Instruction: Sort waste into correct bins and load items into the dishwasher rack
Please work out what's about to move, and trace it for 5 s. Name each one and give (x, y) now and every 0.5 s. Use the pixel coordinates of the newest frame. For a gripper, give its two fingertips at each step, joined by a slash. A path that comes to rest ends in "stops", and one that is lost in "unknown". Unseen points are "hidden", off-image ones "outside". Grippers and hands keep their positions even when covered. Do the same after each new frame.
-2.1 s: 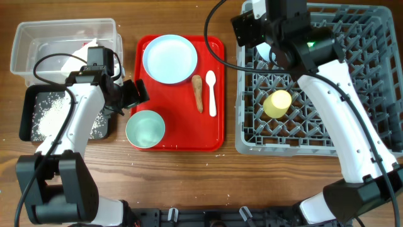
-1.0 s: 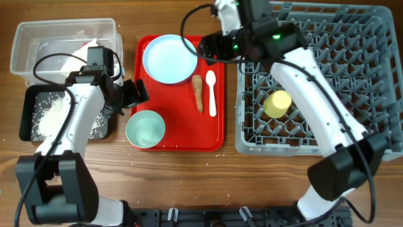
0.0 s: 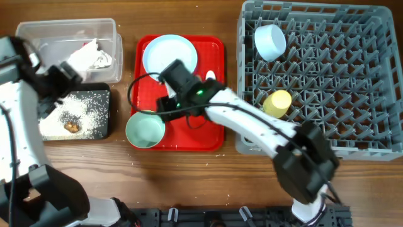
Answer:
green bowl: (145, 129) (150, 129) (213, 65) (312, 44) (304, 56) (301, 57) (306, 49) (318, 43) (333, 21) (332, 22) (313, 30)
robot's left gripper: (59, 103)/(83, 80) (46, 111)/(68, 85) stops
robot's right gripper: (159, 112)/(174, 107) (165, 124)/(168, 123) (207, 78)/(207, 78) (321, 46)/(321, 46) (309, 59)/(309, 59) (311, 52)/(311, 52) (312, 57)/(312, 57) (332, 38)/(332, 38) (340, 24)/(340, 24) (346, 20)/(346, 20) (303, 25)/(315, 15)

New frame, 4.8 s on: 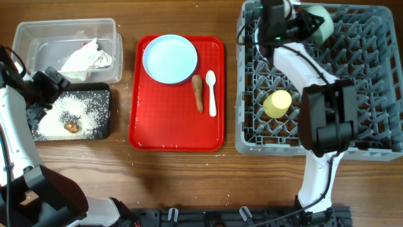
green bowl: (319, 24) (306, 40) (303, 44) stops
light blue plate: (170, 59) (170, 59) (170, 59) (170, 59) (170, 64) (186, 36) (238, 30) (306, 55) (341, 76) (332, 82) (332, 75)
robot's left gripper: (46, 111)/(68, 85) (46, 111)/(68, 85) (46, 111)/(68, 85) (46, 111)/(68, 85) (46, 111)/(68, 85) (46, 111)/(68, 85) (46, 111)/(68, 85) (46, 111)/(68, 85) (46, 111)/(68, 85) (46, 111)/(68, 85) (38, 99)/(61, 74)
robot's right gripper: (318, 22)/(323, 19) (296, 22)/(314, 8) (188, 40)/(210, 31) (187, 57)/(197, 58) (195, 68)/(196, 68) (209, 39)/(209, 39) (327, 11)/(327, 11) (376, 35)/(376, 35) (372, 62)/(373, 62) (323, 69)/(360, 61) (305, 44)/(347, 39)

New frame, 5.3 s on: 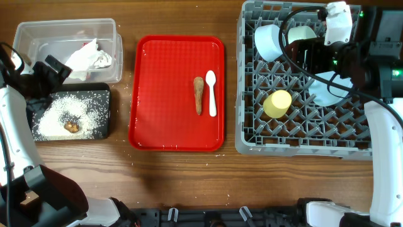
brown carrot piece: (198, 95) (198, 95) (193, 98) (130, 103) (86, 113) (90, 122) stops
white plastic spoon: (212, 93) (212, 93) (212, 93) (212, 93) (212, 93) (212, 93) (212, 93) (205, 94) (204, 90) (218, 93) (232, 97)
robot's left gripper: (54, 96)/(71, 71) (177, 79)/(200, 77) (194, 93)/(195, 93) (96, 84)/(98, 82) (84, 116)/(87, 111) (72, 124)/(90, 101) (68, 123)/(88, 97) stops
robot's right gripper: (286, 49)/(321, 43) (284, 52)/(318, 46) (283, 59)/(317, 53) (242, 45)/(270, 36) (173, 75)/(197, 64) (183, 76)/(204, 70) (204, 87)/(218, 87) (204, 93)/(205, 93) (203, 86)/(204, 86) (260, 79)/(261, 79) (248, 66)/(278, 67)

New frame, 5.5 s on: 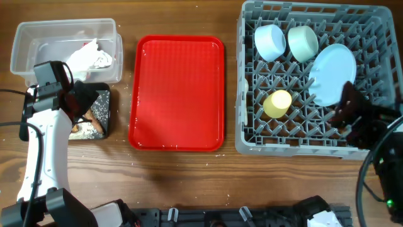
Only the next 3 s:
robot's left gripper: (68, 123)/(88, 97) (68, 123)/(89, 97) (68, 123)/(88, 97) (67, 122)/(87, 96) (76, 99)/(109, 87) (105, 120)/(136, 119) (105, 121)/(136, 119)
robot's right gripper: (344, 81)/(395, 92) (299, 108)/(331, 115) (296, 112)/(327, 116) stops

